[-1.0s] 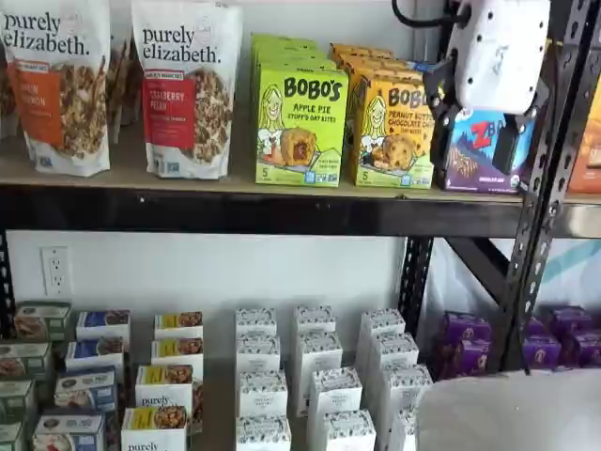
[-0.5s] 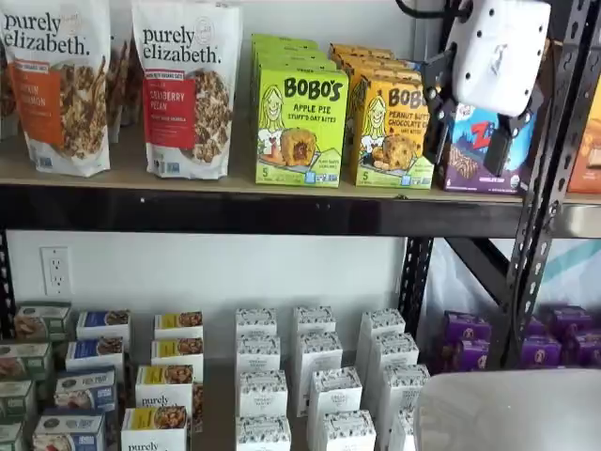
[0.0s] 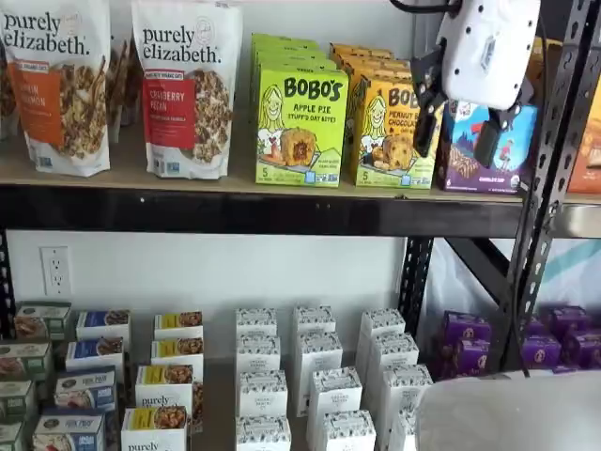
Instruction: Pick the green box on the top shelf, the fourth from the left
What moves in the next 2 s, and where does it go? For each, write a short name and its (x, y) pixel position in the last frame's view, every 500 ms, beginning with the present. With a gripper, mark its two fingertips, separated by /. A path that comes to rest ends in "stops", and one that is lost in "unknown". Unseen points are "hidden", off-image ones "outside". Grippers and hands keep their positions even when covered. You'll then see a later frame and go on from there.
white robot gripper with black fingers: (422, 155)/(483, 165) (403, 135)/(463, 145) (384, 116)/(443, 125) (361, 96)/(418, 105) (337, 77)/(393, 86)

